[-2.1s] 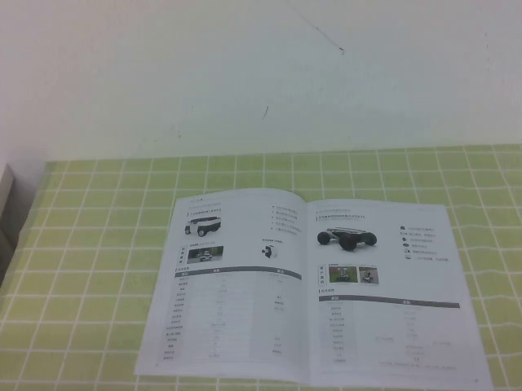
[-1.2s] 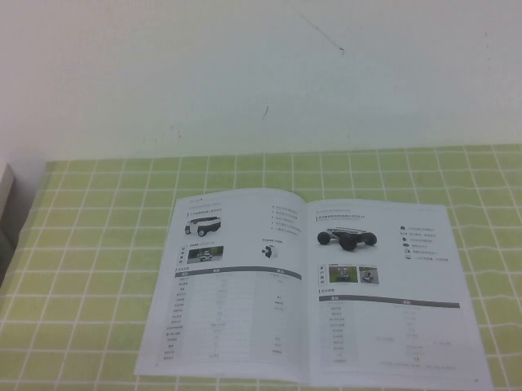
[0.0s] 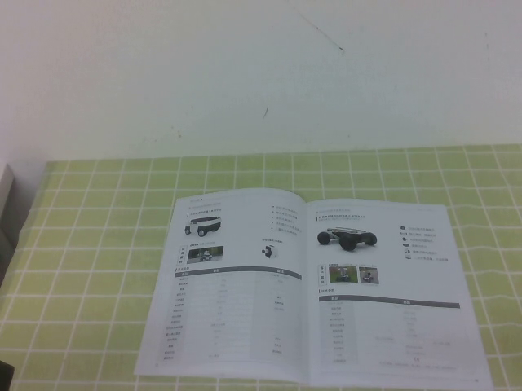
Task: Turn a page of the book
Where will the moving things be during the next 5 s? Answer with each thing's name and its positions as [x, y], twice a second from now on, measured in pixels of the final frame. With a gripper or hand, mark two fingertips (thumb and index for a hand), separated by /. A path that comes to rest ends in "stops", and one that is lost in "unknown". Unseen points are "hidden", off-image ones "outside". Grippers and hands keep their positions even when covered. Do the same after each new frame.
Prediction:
robot's left gripper: outside [29, 339]/[29, 339] [107, 283]/[108, 283] [180, 230]/[180, 230] [284, 256]/[284, 256] [286, 302]/[286, 302] stops
robot's right gripper: outside outside outside outside outside outside [495, 303]/[506, 293] [492, 306]/[504, 297] [492, 309]/[504, 300] [491, 316]/[503, 307] [489, 320]/[500, 311]

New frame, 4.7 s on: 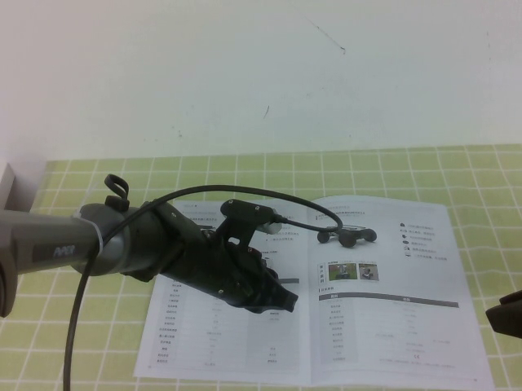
human hand: outside outside outside outside outside outside [95, 170]/[138, 289] [36, 193]/[64, 292] outside outside outside
robot's left gripper: [288, 303]/[288, 303] [288, 303]/[288, 303] [288, 303]/[288, 303] [288, 303]/[288, 303] [288, 304]/[288, 304] [288, 303]/[288, 303] [279, 261]/[279, 261] [269, 228]/[269, 228] [278, 267]/[278, 267] [276, 294]/[276, 294] [277, 296]/[277, 296]
robot's right gripper: [491, 316]/[503, 307] [483, 321]/[494, 313] [476, 316]/[487, 308] [473, 301]/[486, 294] [458, 307]/[484, 293] [458, 311]/[484, 298] [458, 310]/[484, 298] [458, 311]/[484, 299] [456, 308]/[489, 293] [457, 302]/[492, 287] [474, 302]/[509, 287]

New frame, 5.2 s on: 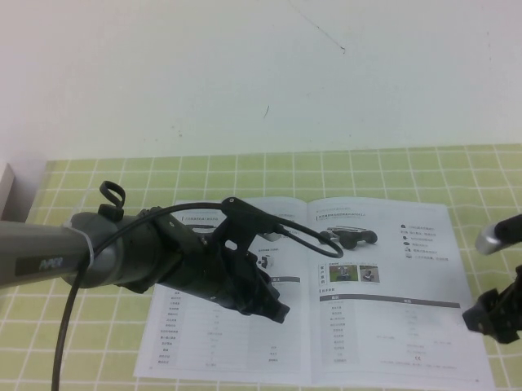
robot's right gripper: [469, 323]/[504, 308] [457, 331]/[492, 322] [443, 326]/[476, 318] [437, 326]/[469, 319] [421, 320]/[451, 315] [421, 322]/[442, 314] [506, 297]/[507, 296] [490, 292]/[500, 289] [455, 328]/[492, 325] [444, 317]/[479, 314] [437, 326]/[472, 321]

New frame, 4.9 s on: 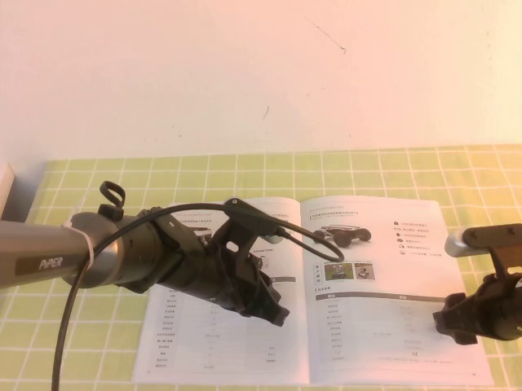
open white book: [307, 292] [305, 291] [302, 290] [296, 289] [292, 288] [292, 288] [292, 288] [292, 288] [290, 285] [285, 283] [271, 280]
robot's left gripper: [278, 299]/[278, 299] [278, 299]/[278, 299] [278, 299]/[278, 299] [278, 299]/[278, 299] [275, 302]/[275, 302] [274, 310]/[274, 310] stops
robot's right gripper: [440, 327]/[474, 323] [434, 326]/[468, 321] [432, 325]/[466, 320] [420, 321]/[452, 315] [418, 321]/[450, 316] [410, 321]/[442, 316] [416, 319]/[443, 311] [417, 328]/[451, 315] [398, 319]/[430, 310] [378, 312]/[408, 307] [343, 305]/[369, 304]

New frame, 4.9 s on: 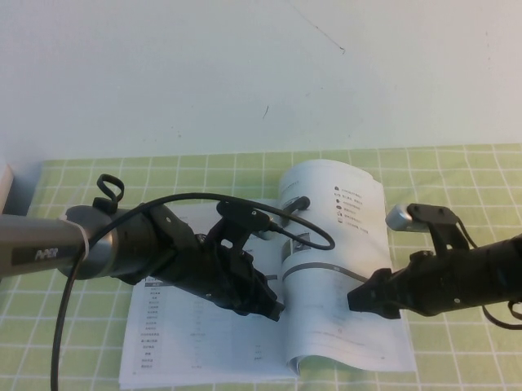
open white book: [272, 280] [266, 281] [265, 281] [266, 281] [266, 281] [267, 281] [268, 280] [276, 281] [285, 282] [290, 282] [282, 279]
robot's right gripper: [348, 305]/[375, 303] [335, 304]/[358, 304] [333, 305]/[355, 304] [337, 306]/[352, 302] [347, 309]/[347, 309] [350, 308]/[350, 308] [347, 301]/[347, 301] [347, 304]/[347, 304] [345, 307]/[345, 307] [345, 305]/[345, 305] [350, 297]/[350, 297]

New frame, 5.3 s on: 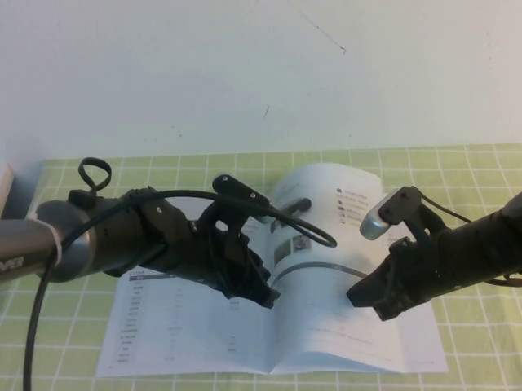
robot's left gripper: [271, 278]/[271, 278] [276, 242]/[276, 242] [271, 282]/[271, 282] [268, 307]/[268, 307] stops
robot's right gripper: [351, 297]/[351, 297] [350, 297]/[350, 297] [415, 276]/[415, 276] [473, 296]/[474, 295] [408, 293]/[439, 284] [384, 281]/[413, 273] [385, 292]/[411, 283] [382, 296]/[414, 285] [383, 293]/[416, 283] [378, 292]/[412, 288] [374, 284]/[408, 286]

